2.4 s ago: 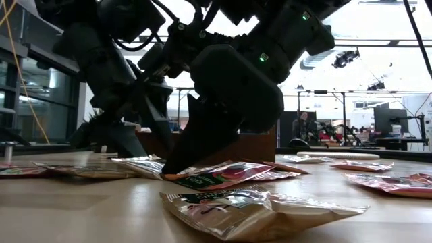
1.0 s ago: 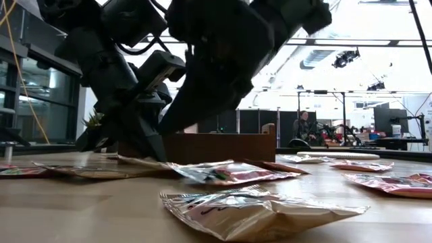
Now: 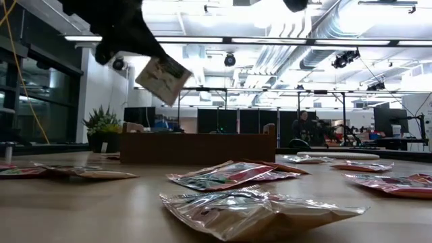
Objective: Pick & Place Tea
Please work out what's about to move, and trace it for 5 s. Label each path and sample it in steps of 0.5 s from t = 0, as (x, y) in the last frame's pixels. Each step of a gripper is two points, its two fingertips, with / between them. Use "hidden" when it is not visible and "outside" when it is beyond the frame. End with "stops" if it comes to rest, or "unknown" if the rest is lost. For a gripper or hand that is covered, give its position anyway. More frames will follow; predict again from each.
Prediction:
beige tea packet: (163, 80) (157, 84) (164, 87) (168, 92) (161, 105) (160, 116) (158, 126) (156, 137) (155, 144) stops
robot's left gripper: (164, 55)/(164, 55) (159, 63)/(159, 63) (160, 76)/(160, 76) (166, 75)/(166, 75) (157, 86)/(157, 86) (158, 103)/(158, 103) (156, 117)/(156, 117) (162, 106)/(162, 105) (166, 101)/(167, 92) (162, 64)/(160, 50) (116, 64)/(113, 48)
robot's right gripper: outside outside outside outside outside outside outside outside outside (251, 1)/(251, 1) (187, 42)/(187, 42)

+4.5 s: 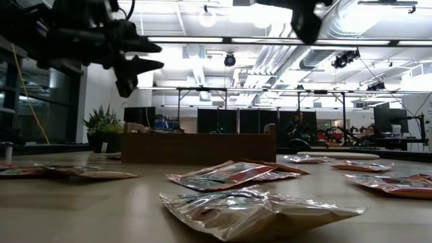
beige tea packet: (86, 172) (86, 172) (86, 172) (86, 172) (86, 172) (84, 172) (73, 173) (67, 174) stops
red tea packet: (16, 171) (16, 171) (16, 171) (16, 171) (16, 171) (16, 171) (16, 170) (16, 169) (22, 168) (29, 166) (26, 167)
robot's left gripper: (162, 64)/(160, 50) (116, 64)/(113, 48) (61, 72)/(59, 52) (41, 95)/(45, 73) (34, 102)/(40, 79) (30, 107)/(36, 84) (27, 109)/(33, 86) (9, 129)/(25, 106) (4, 176)/(27, 158) (5, 180)/(29, 162) (44, 172)/(65, 155)
robot's right gripper: (251, 1)/(251, 1) (187, 42)/(187, 42) (132, 72)/(132, 72) (123, 106)/(123, 106) (115, 137)/(115, 137) (105, 135)/(105, 135) (107, 176)/(107, 176) (112, 191)/(112, 191) (112, 192)/(112, 192) (107, 188)/(107, 188) (101, 184)/(101, 184)

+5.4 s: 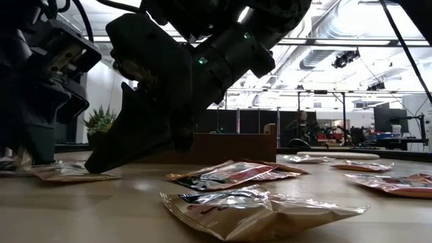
beige tea packet: (69, 171) (80, 165) (91, 159) (112, 118) (133, 56) (145, 50) (155, 82) (162, 93) (165, 103) (161, 114) (155, 121)
red tea packet: (24, 168) (28, 170) (32, 171) (35, 171) stops
robot's left gripper: (46, 166)/(48, 164) (54, 161)/(54, 161) (72, 141)/(72, 141) (107, 89)/(107, 89) (125, 28)/(125, 28) (132, 43)/(132, 43) (150, 71)/(150, 71) (156, 81)/(156, 81) (158, 89)/(158, 89) (152, 104)/(152, 104) (148, 110)/(148, 110)
robot's right gripper: (100, 183)/(100, 183) (99, 181)/(99, 181) (104, 94)/(104, 94) outside outside outside outside outside outside stops

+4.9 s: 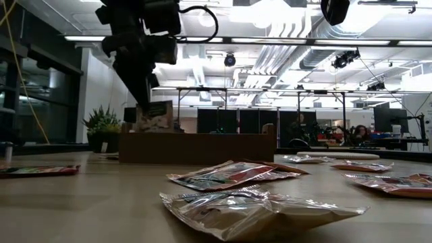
beige tea packet: (155, 121) (155, 119) (157, 136) stops
robot's left gripper: (148, 110)/(148, 110) (147, 109)/(147, 109) (153, 111)/(150, 108) (171, 58)/(172, 50) (158, 21)/(160, 7) (135, 26)/(141, 5) (146, 67)/(154, 42) (131, 112)/(133, 86) (125, 141)/(126, 118) (130, 137)/(131, 114) (150, 137)/(158, 115)
robot's right gripper: outside outside outside outside outside outside (276, 20)/(276, 20) (316, 79)/(316, 79) (297, 132)/(297, 132) (293, 181)/(293, 181) outside

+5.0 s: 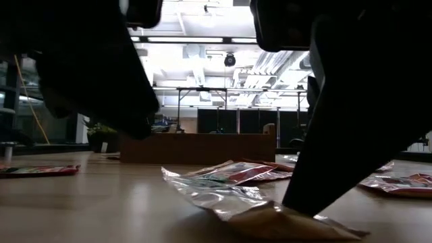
beige tea packet: (257, 211) (248, 216) (248, 216) (247, 216) (245, 216) (235, 200) (195, 118) (151, 4) (147, 19) (147, 44) (150, 75)
robot's left gripper: (150, 137)/(158, 115) (136, 213)/(150, 198) (169, 226)/(192, 198) (179, 220)/(180, 218) (179, 220)/(179, 219) (175, 202)/(175, 202) (168, 90)/(168, 90) outside (137, 4)/(137, 4) (155, 27)/(155, 27) (136, 85)/(136, 85)
robot's right gripper: outside outside outside outside (294, 165)/(294, 165) outside outside outside outside outside outside

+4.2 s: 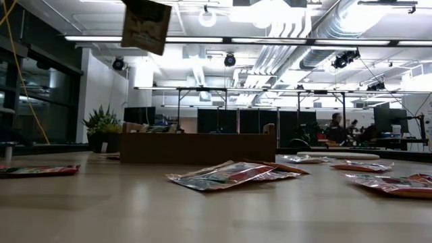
beige tea packet: (146, 26) (148, 57) (151, 88) (153, 116) (155, 130) stops
robot's left gripper: (140, 14)/(140, 14) (146, 54)/(146, 54) (141, 93)/(141, 93) (145, 107)/(145, 107) (149, 119)/(149, 119) (151, 120)/(147, 118) (155, 111)/(152, 107) (191, 58)/(194, 53) (223, 57)/(228, 48) (242, 85)/(245, 72) (262, 96)/(267, 82)
robot's right gripper: outside outside outside outside outside outside outside (311, 8)/(311, 8) (316, 75)/(316, 75) (312, 112)/(312, 112) (320, 135)/(320, 135)

